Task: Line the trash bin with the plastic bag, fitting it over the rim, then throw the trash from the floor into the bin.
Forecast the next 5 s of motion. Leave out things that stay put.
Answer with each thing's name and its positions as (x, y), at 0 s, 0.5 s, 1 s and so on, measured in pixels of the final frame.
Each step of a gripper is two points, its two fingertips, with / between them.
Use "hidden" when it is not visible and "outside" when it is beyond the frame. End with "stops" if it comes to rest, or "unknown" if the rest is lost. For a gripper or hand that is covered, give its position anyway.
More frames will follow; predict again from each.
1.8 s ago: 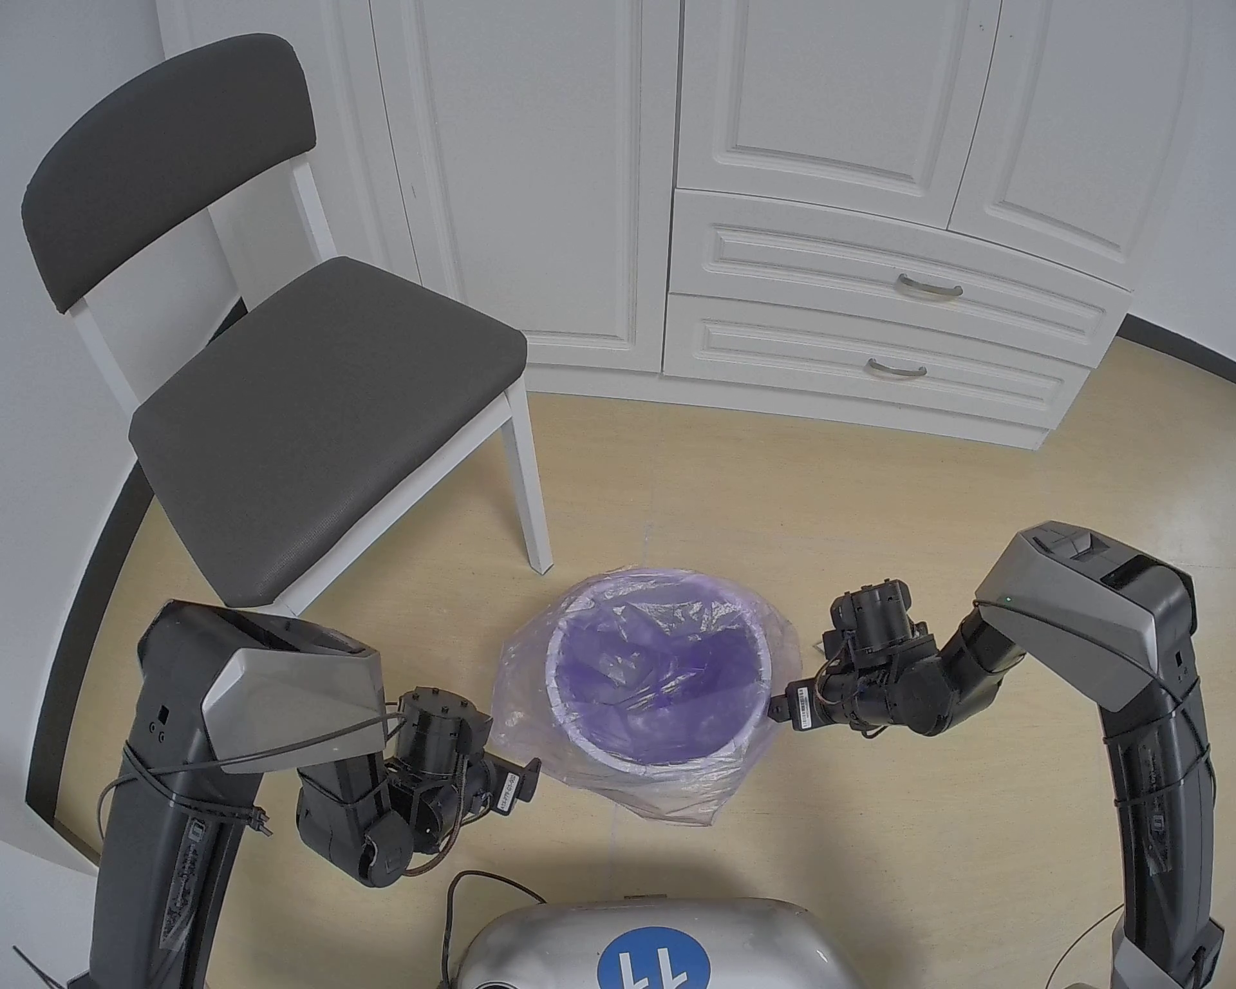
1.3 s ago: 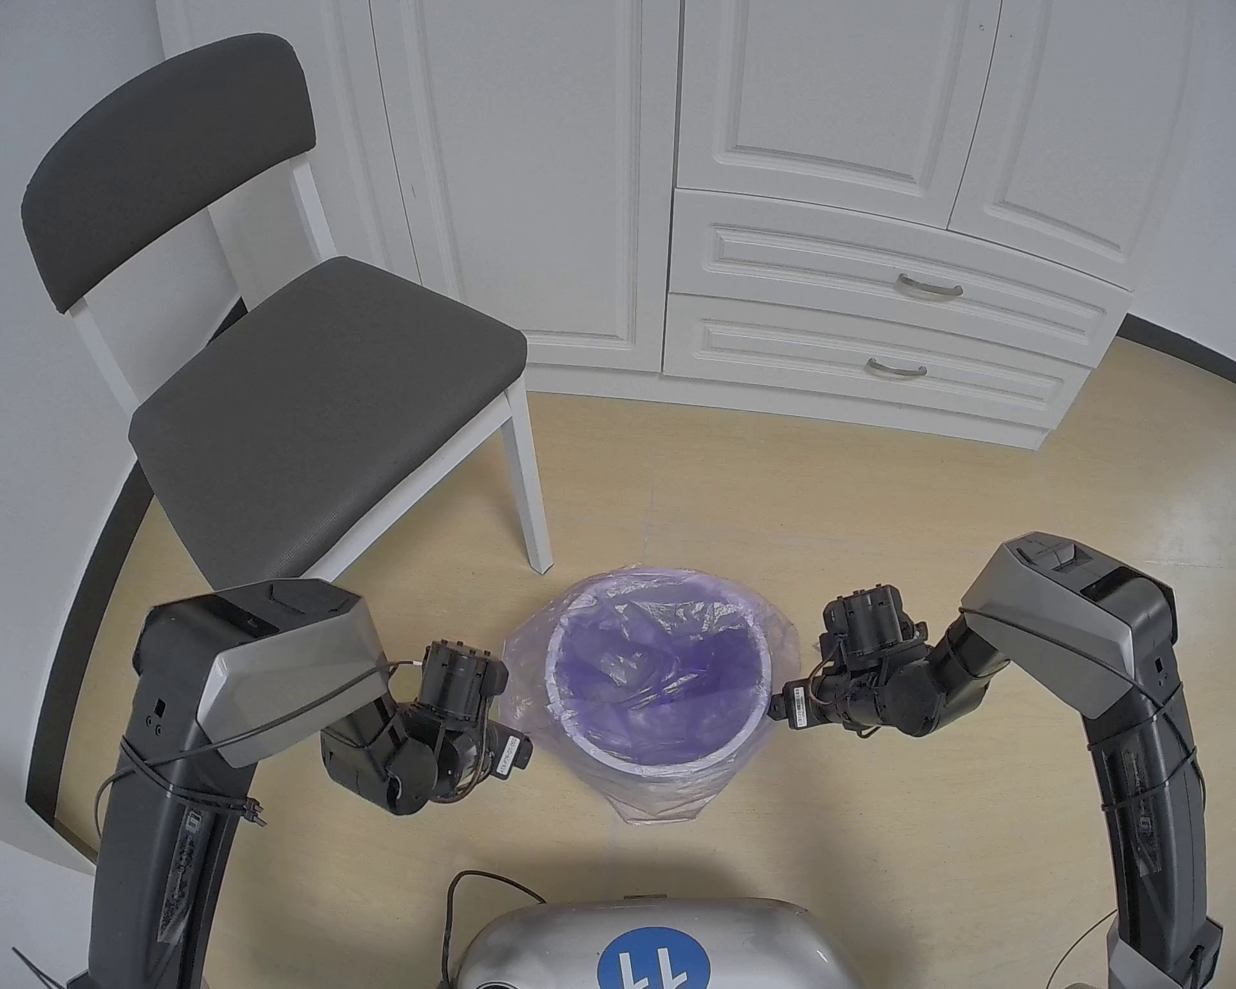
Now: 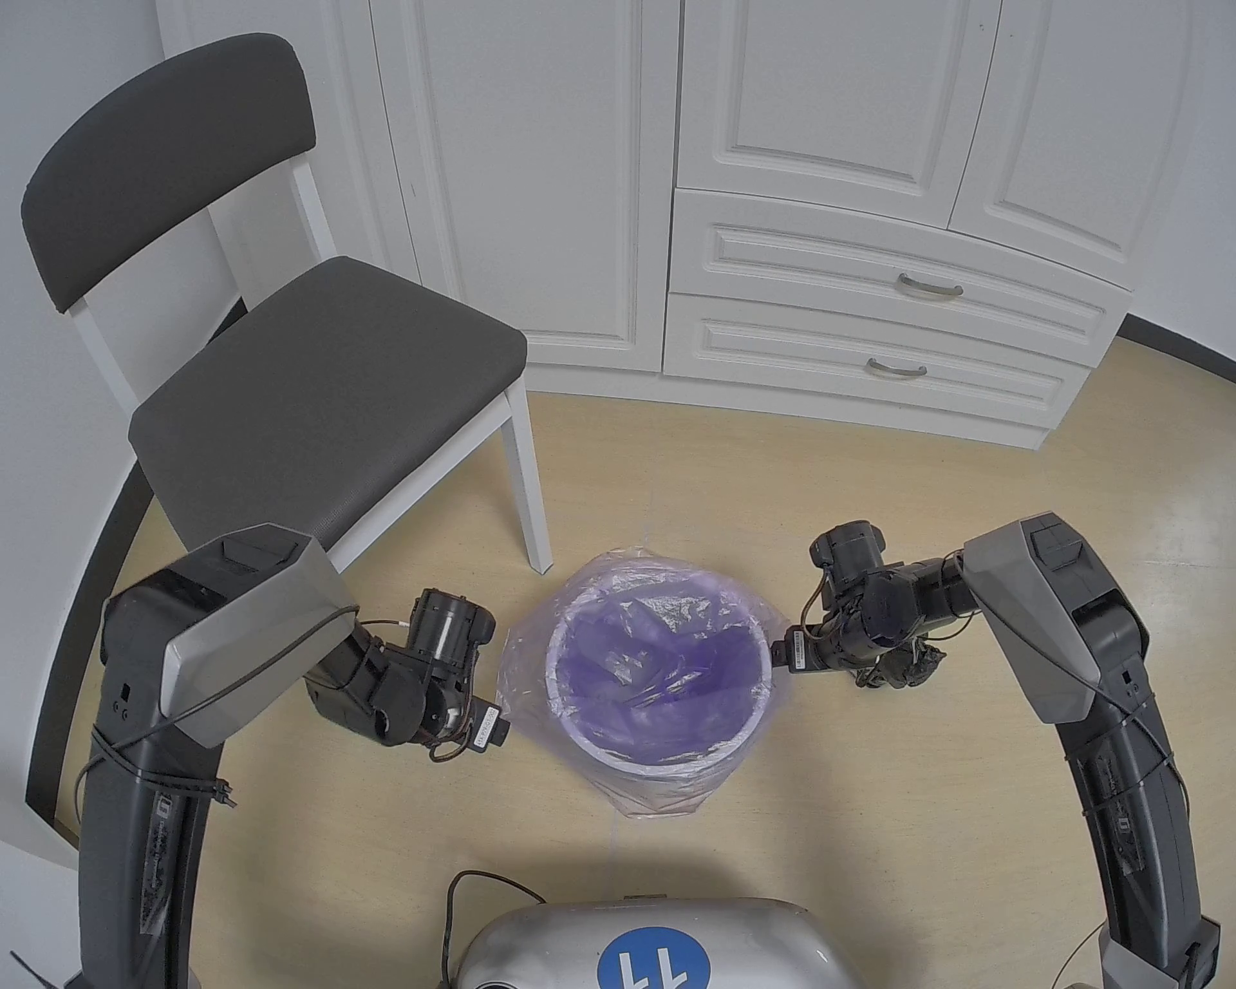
translucent purple plastic bag: (647, 680) (645, 682) (641, 680) (646, 684) (650, 687) (651, 688) (647, 685) (643, 682) (630, 655) stops
round purple trash bin: (657, 678) (657, 678) (657, 678) (657, 677) (657, 677) (654, 674) (649, 670) (643, 666) (633, 639) stops
robot's left gripper: (420, 691)/(497, 725) (414, 653)/(497, 681) (452, 611)/(531, 627) (463, 609)/(537, 623) (440, 635)/(515, 648) (426, 673)/(507, 689) (431, 696)/(518, 720) (435, 687)/(523, 708) (430, 706)/(518, 727) (424, 720)/(511, 742) (427, 729)/(513, 751)
robot's right gripper: (773, 663)/(845, 660) (761, 617)/(833, 623) (744, 615)/(813, 627) (745, 649)/(815, 658) (758, 674)/(829, 678) (777, 642)/(852, 642) (792, 739)/(862, 705) (742, 714)/(815, 690) (735, 627)/(809, 630) (733, 611)/(804, 627) (747, 677)/(819, 677)

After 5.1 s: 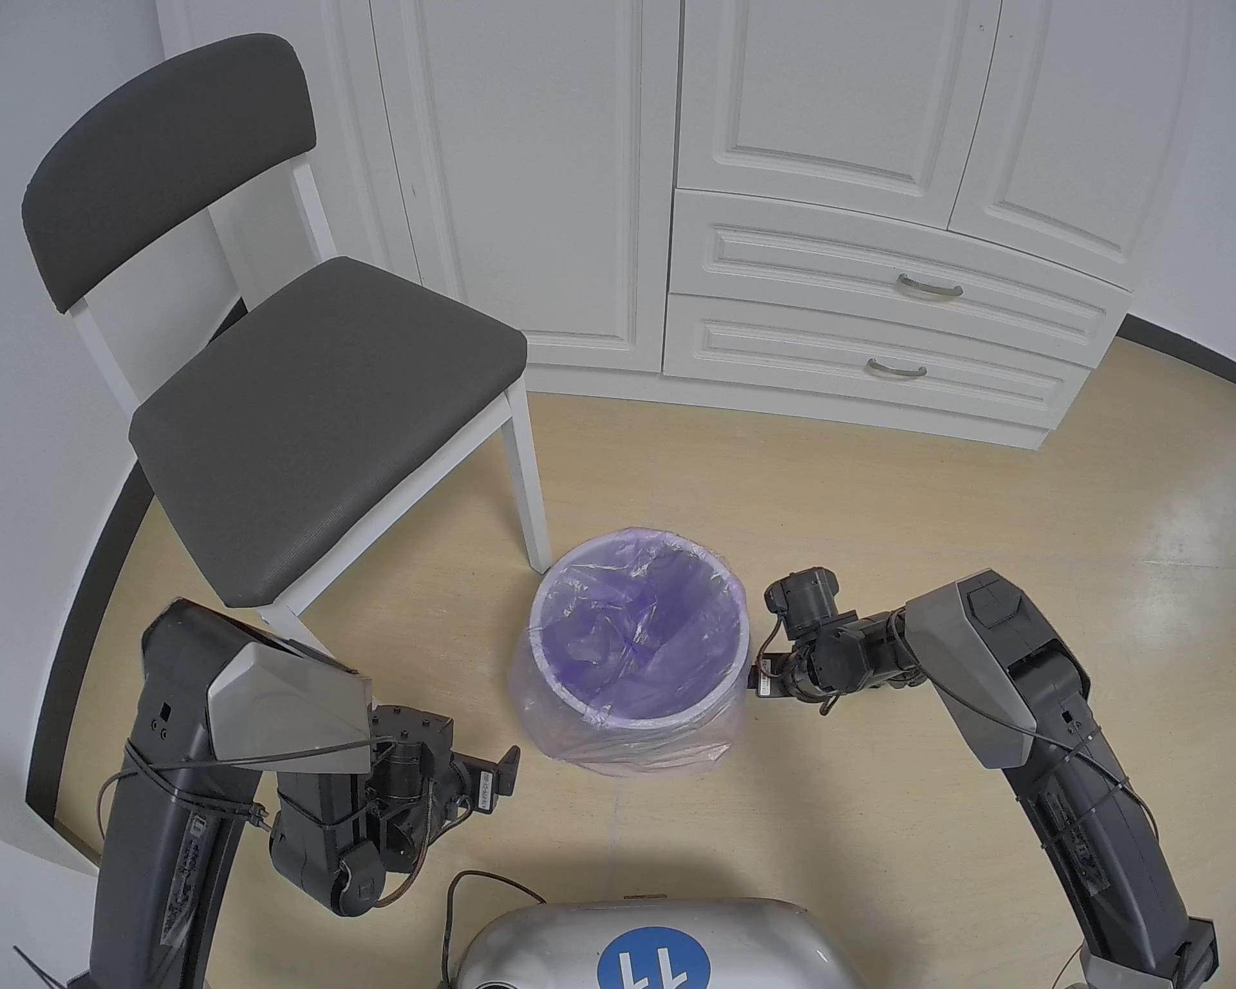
robot's left gripper: (427, 728)/(513, 751) (452, 727)/(536, 752) (505, 701)/(584, 731) (499, 681)/(575, 714) (480, 715)/(560, 751) (459, 713)/(549, 752) (476, 620)/(574, 652) (522, 530)/(613, 556) (535, 561)/(614, 587) (503, 562)/(582, 578) (511, 531)/(593, 539)
robot's right gripper: (752, 679)/(824, 678) (785, 665)/(859, 656) (848, 598)/(923, 581) (864, 609)/(938, 584) (878, 588)/(952, 561) (933, 555)/(1010, 520) (961, 502)/(1045, 470) (893, 513)/(973, 499) (905, 484)/(982, 480) (905, 492)/(981, 486) (903, 500)/(979, 492)

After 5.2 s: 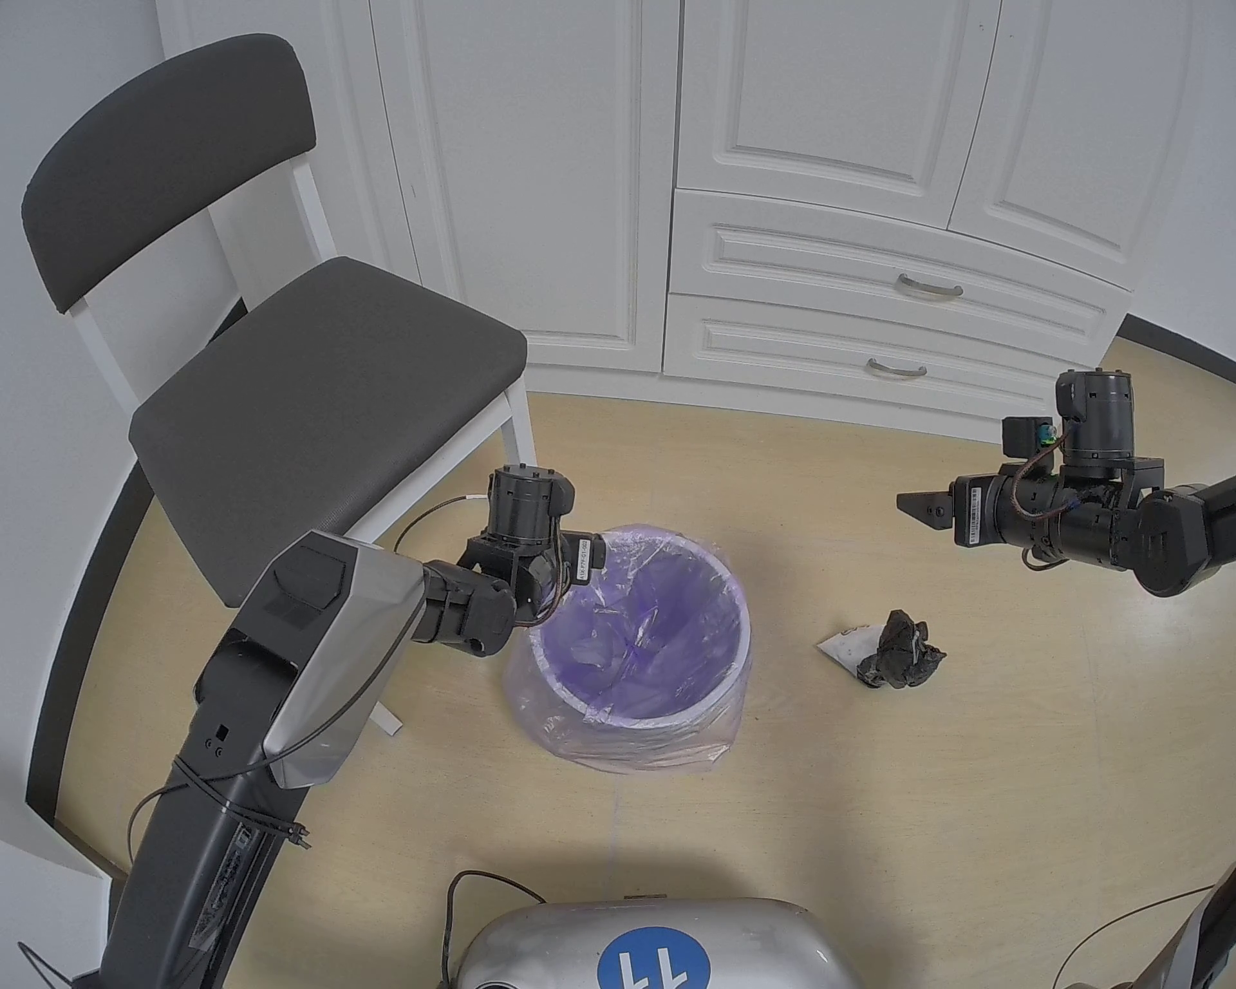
translucent purple plastic bag: (630, 651) (626, 651) (637, 663) stops
round purple trash bin: (639, 637) (639, 637) (650, 646) (659, 653) stops
robot's left gripper: (513, 530)/(594, 538) (493, 527)/(574, 533) (475, 540)/(554, 545) (464, 562)/(541, 567) (463, 559)/(544, 564) (465, 617)/(559, 638) (387, 652)/(497, 681) (312, 621)/(426, 638) (288, 608)/(402, 619) (298, 618)/(413, 633) (312, 623)/(428, 640)
robot's right gripper: (903, 501)/(979, 493) (901, 507)/(977, 497) (899, 514)/(975, 502) (900, 517)/(976, 505) (903, 531)/(979, 512) (907, 580)/(983, 541) (966, 565)/(1045, 548) (919, 590)/(992, 596) (912, 627)/(976, 636) (895, 646)/(958, 656) (879, 643)/(942, 657)

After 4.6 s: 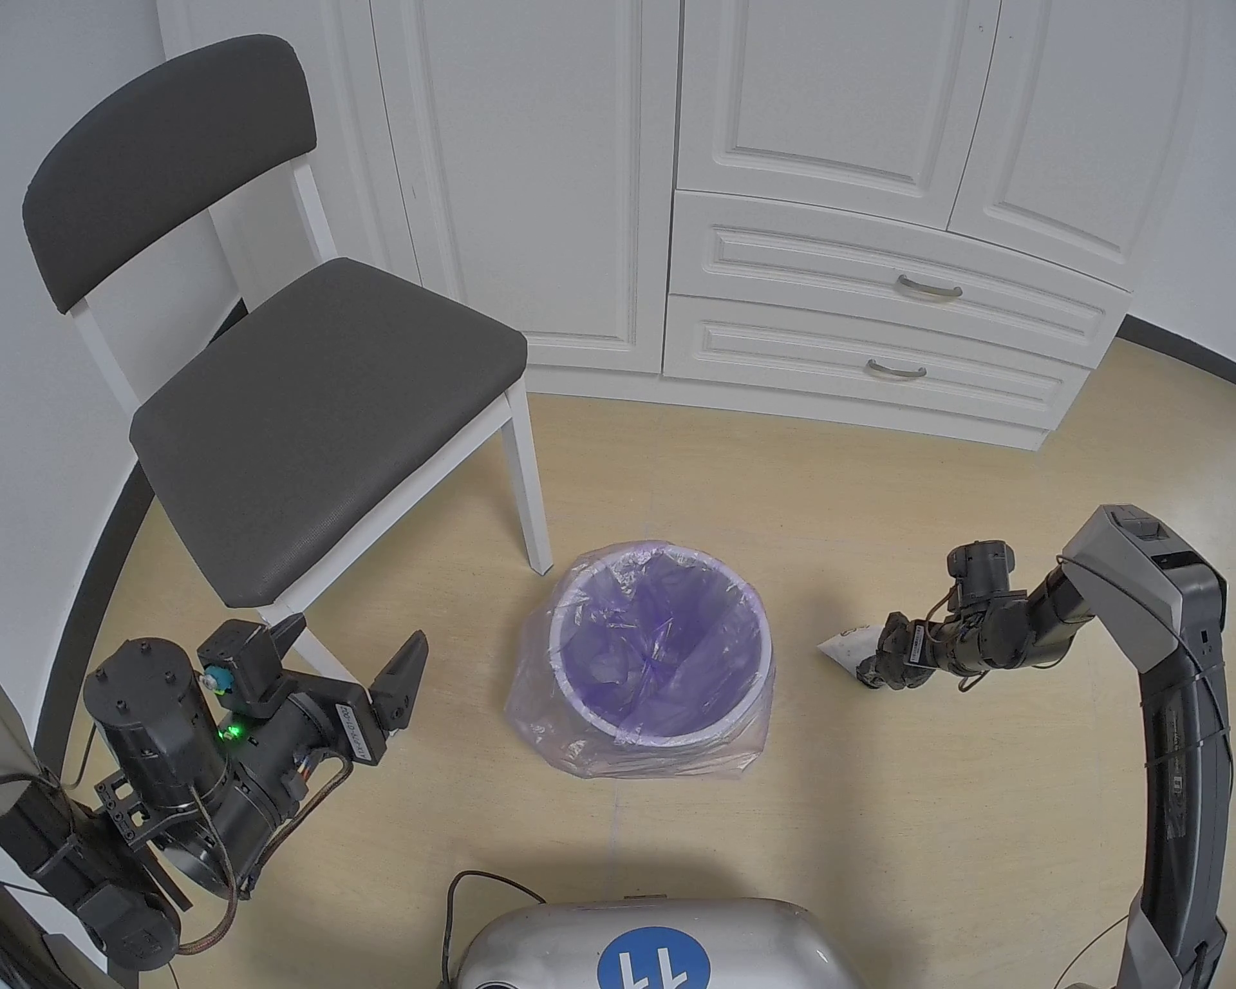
crumpled black and white wrapper: (883, 653) (885, 658) (886, 663) (925, 632) (931, 531) (837, 590) (744, 649) (705, 615) (675, 610) (660, 647) (669, 681)
robot's left gripper: (303, 623)/(418, 639) (313, 624)/(429, 640) (312, 624)/(428, 640) (306, 616)/(425, 630) (306, 610)/(425, 622) (302, 596)/(422, 608) (287, 578)/(409, 588) (271, 562)/(394, 573) (176, 540)/(293, 555) (131, 532)/(241, 544) (130, 533)/(239, 545)
robot's right gripper: (890, 647)/(954, 657) (883, 646)/(935, 658) (913, 654)/(916, 655) (957, 624)/(962, 623) (970, 539)/(975, 537) (892, 530)/(898, 528) (798, 645)/(804, 642) (771, 599)/(777, 600) (699, 580)/(705, 583) (676, 614)/(681, 617) (703, 662)/(708, 664)

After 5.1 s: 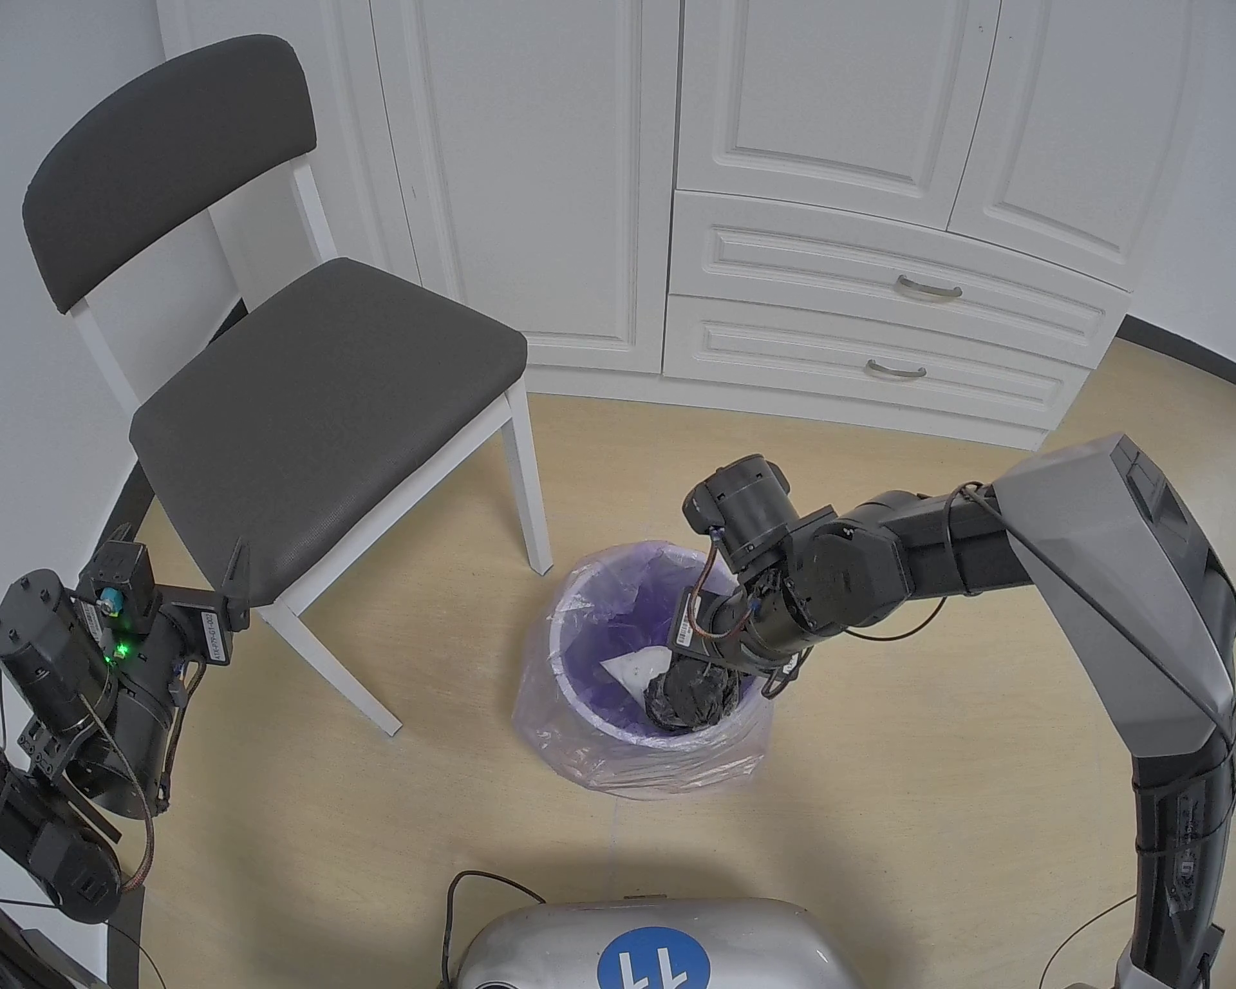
crumpled black and white wrapper: (672, 688) (653, 649) (672, 682) (666, 679) (657, 670) (654, 676) stops
robot's left gripper: (130, 533)/(240, 545) (136, 541)/(246, 553) (146, 549)/(255, 564) (152, 557)/(261, 573) (155, 558)/(264, 575) (163, 562)/(273, 581) (165, 563)/(274, 583) (165, 564)/(275, 584) (168, 569)/(278, 590) (172, 573)/(282, 595) (190, 588)/(302, 612)
robot's right gripper: (699, 653)/(705, 654) (671, 619)/(675, 621) (687, 648)/(692, 650) (673, 666)/(678, 668) (653, 659)/(657, 662) (618, 647)/(682, 678) (616, 616)/(690, 656) (629, 559)/(713, 604) (669, 583)/(767, 607) (706, 560)/(799, 547) (827, 573)/(905, 515)

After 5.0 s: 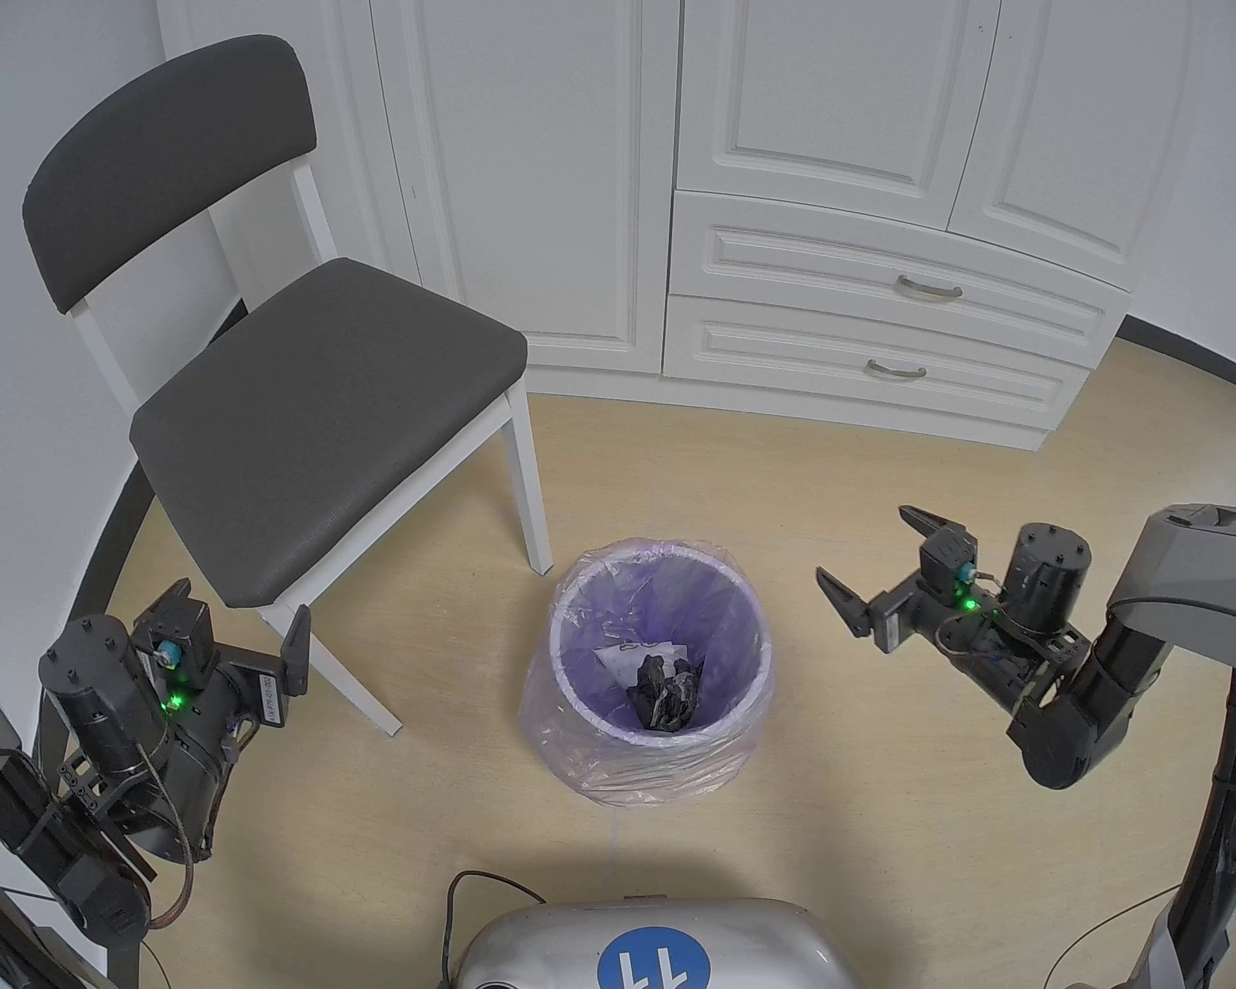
robot's left gripper: (190, 588)/(302, 612) (237, 617)/(354, 646) (215, 618)/(333, 640) (156, 583)/(270, 589) (89, 573)/(195, 567) outside/(62, 603) outside/(15, 731) (4, 814)/(81, 828) (49, 828)/(133, 866) (40, 827)/(120, 856) (54, 828)/(142, 874)
robot's right gripper: (827, 573)/(905, 515) (917, 693)/(990, 642) (1033, 621)/(1109, 612) (1102, 553)/(1173, 560) (1165, 602)/(1228, 601) (1221, 702)/outside outside (1195, 796)/outside (1145, 849)/(1213, 801) stops

